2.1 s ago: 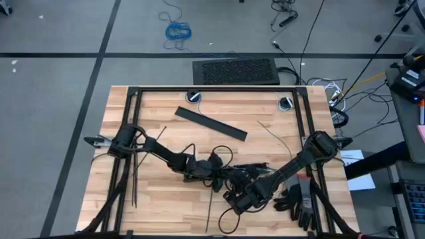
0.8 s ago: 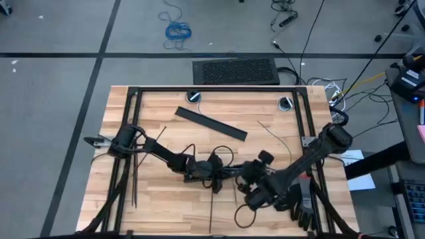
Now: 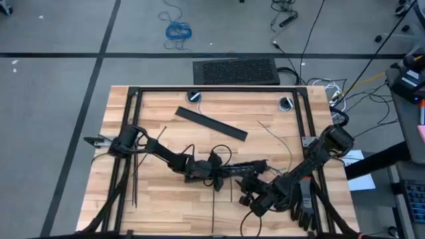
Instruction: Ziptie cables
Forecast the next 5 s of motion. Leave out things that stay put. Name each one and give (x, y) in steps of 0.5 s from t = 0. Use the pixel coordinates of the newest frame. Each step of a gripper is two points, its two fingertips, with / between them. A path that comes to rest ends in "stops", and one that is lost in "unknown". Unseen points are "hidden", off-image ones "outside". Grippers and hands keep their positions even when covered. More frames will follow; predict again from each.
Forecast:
black slotted cable duct: (226, 171) (226, 171) (226, 171) (226, 171) (226, 171) (226, 172) (226, 177) (224, 180) (221, 183) (218, 186) (218, 186)
bundle of thin wires: (244, 171) (244, 171) (244, 172) (244, 172) (244, 172) (244, 173) (244, 178) (242, 182) (239, 184) (237, 187) (236, 187)
black zip tie: (214, 201) (214, 201) (214, 201) (213, 201) (213, 201) (213, 202) (209, 206) (205, 210) (202, 212) (200, 213) (199, 213)
black zip tie: (231, 185) (232, 184) (234, 183) hidden hidden hidden hidden (228, 208) (226, 211) (223, 213) (222, 213)
left gripper: (234, 169)/(234, 173) (234, 169)/(234, 173) (234, 169)/(234, 173) (234, 169)/(234, 173) (234, 169)/(234, 173) (234, 169)/(234, 174) (233, 175)/(233, 180) (230, 178)/(229, 185) (223, 180)/(222, 188) (217, 181)/(214, 191) (210, 180)/(207, 190)
right gripper: (234, 181)/(243, 174) (232, 180)/(239, 173) (232, 178)/(237, 172) (233, 175)/(236, 172) (234, 173)/(236, 171) (233, 174)/(235, 172) (233, 179)/(236, 177) (236, 189)/(242, 184) (239, 192)/(246, 185) stops

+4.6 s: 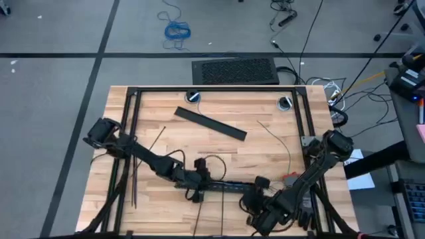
black slotted cable duct: (218, 187) (218, 185) (217, 184) (217, 183) (218, 180) (218, 178) (217, 174) (209, 166) (204, 161) stops
bundle of thin wires: (236, 188) (236, 187) (236, 186) (236, 186) (236, 184) (236, 182) (235, 179) (227, 170) (222, 166) stops
black zip tie: (199, 214) (199, 212) (198, 211) (198, 209) (197, 206) (197, 203) (197, 200) (190, 194) (187, 190) stops
black zip tie: (222, 214) (222, 213) (222, 212) (222, 211) (220, 210) (219, 208) (218, 205) (213, 195) (210, 190) stops
left gripper: (215, 181)/(212, 192) (208, 180)/(206, 190) (201, 179)/(199, 188) (196, 177)/(193, 186) (194, 174)/(192, 182) (193, 171)/(190, 179) (191, 167)/(188, 175) (182, 161)/(181, 170) (177, 158)/(176, 167) (176, 154)/(178, 167) (180, 128)/(185, 137)
right gripper: (244, 195)/(250, 187) (241, 193)/(247, 185) (239, 191)/(244, 183) (237, 190)/(241, 182) (238, 188)/(242, 180) (239, 187)/(242, 178) (240, 183)/(243, 175) (236, 171)/(237, 162) (233, 166)/(234, 157) (227, 165)/(230, 153) (223, 147)/(227, 139)

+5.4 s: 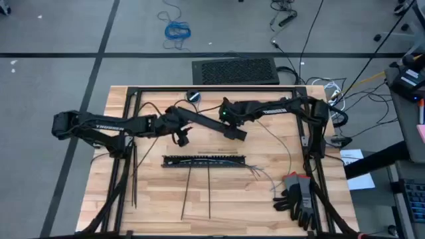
black duct cover strip: (211, 123) (211, 123) (214, 124) stops
left gripper: (188, 118)/(193, 127) (182, 114)/(185, 123) (183, 115)/(186, 124) (184, 116)/(187, 125) (187, 117)/(190, 126) (192, 119)/(193, 128) (197, 120)/(197, 129) (197, 121)/(197, 130) (196, 121)/(198, 130) (198, 120)/(199, 129) (198, 117)/(200, 125)
right gripper: (230, 136)/(233, 127) (234, 133)/(236, 125) (237, 132)/(238, 123) (239, 131)/(240, 122) (240, 130)/(241, 121) (240, 131)/(241, 121) (240, 131)/(240, 121) (244, 131)/(244, 122) (245, 129)/(247, 120) (242, 130)/(243, 122) (243, 131)/(244, 122)

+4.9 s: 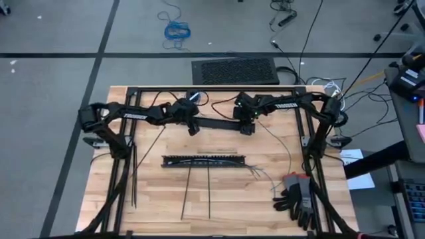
black duct cover strip: (217, 123) (219, 128) (218, 128) (218, 127) (220, 126) (228, 124) (237, 124) (241, 125) (242, 120) (244, 118) (248, 116)
left gripper: (197, 118)/(199, 126) (202, 114)/(205, 122) (200, 118)/(202, 126) (199, 122)/(200, 129) (200, 121)/(201, 129) (206, 114)/(208, 124) (213, 111)/(216, 122) (218, 114)/(221, 124) (218, 111)/(221, 121) (219, 110)/(221, 119) (215, 107)/(218, 118)
right gripper: (242, 131)/(243, 122) (246, 132)/(247, 123) (246, 131)/(246, 122) (245, 131)/(246, 121) (247, 129)/(247, 120) (250, 127)/(252, 119) (250, 128)/(254, 120) (245, 130)/(248, 122) (244, 125)/(246, 116) (245, 123)/(247, 114) (247, 121)/(249, 112)

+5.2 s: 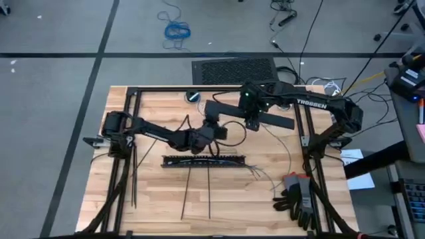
black slotted cable duct: (204, 161) (204, 161) (204, 161) (204, 161) (203, 158) (199, 140) (196, 136) stops
black duct cover strip: (250, 115) (255, 119) (267, 129) (266, 130) (266, 131) (266, 132) (266, 131) (267, 128) (269, 128) stops
bundle of thin wires: (222, 166) (222, 166) (222, 166) (222, 166) (221, 163) (217, 142) (215, 138) stops
black zip tie: (187, 190) (187, 190) (187, 190) (187, 190) (185, 186) (187, 166) (182, 163) stops
black zip tie: (209, 189) (209, 189) (209, 189) (209, 189) (207, 185) (207, 161) (203, 159) stops
left gripper: (212, 106)/(215, 116) (191, 118)/(193, 127) (203, 136)/(206, 144) (203, 155)/(203, 167) (202, 154)/(202, 163) (198, 136)/(199, 144) (195, 130)/(196, 139) (205, 124)/(206, 132) (211, 125)/(211, 134) (217, 127)/(217, 135) (221, 128)/(221, 136)
right gripper: (249, 120)/(251, 110) (254, 123)/(256, 114) (266, 133)/(267, 124) (266, 135)/(267, 125) (266, 136)/(266, 127) (265, 137)/(266, 127) (265, 136)/(266, 127) (266, 133)/(267, 123) (268, 133)/(268, 123) stops

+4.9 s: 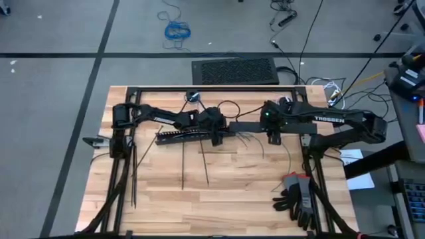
black duct cover strip: (273, 127) (269, 129) (264, 131) (260, 132) (258, 132) (253, 133) (252, 133) (252, 134) (251, 135) (253, 136) (254, 137)
black zip tie: (183, 161) (179, 161) (175, 160) (171, 160) (171, 160) (171, 160) (171, 160) (171, 160) (171, 160) (172, 160) (174, 157)
black zip tie: (204, 159) (200, 159) (196, 159) (192, 159) (192, 159) (192, 159) (192, 159) stops
left gripper: (221, 128)/(222, 136) (218, 129)/(218, 137) (215, 130)/(215, 137) (212, 131)/(212, 138) (212, 131)/(212, 138) (212, 131)/(212, 138) (212, 131)/(212, 138) (212, 131)/(212, 138) (212, 131)/(212, 138) (212, 131)/(212, 139) (215, 129)/(215, 137)
right gripper: (271, 132)/(272, 123) (267, 134)/(267, 124) (262, 135)/(262, 126) (258, 137)/(258, 127) (256, 137)/(256, 127) (252, 137)/(252, 128) (248, 138)/(249, 128) (244, 138)/(245, 128) (240, 139)/(241, 127) (232, 138)/(233, 128) (230, 138)/(231, 128)

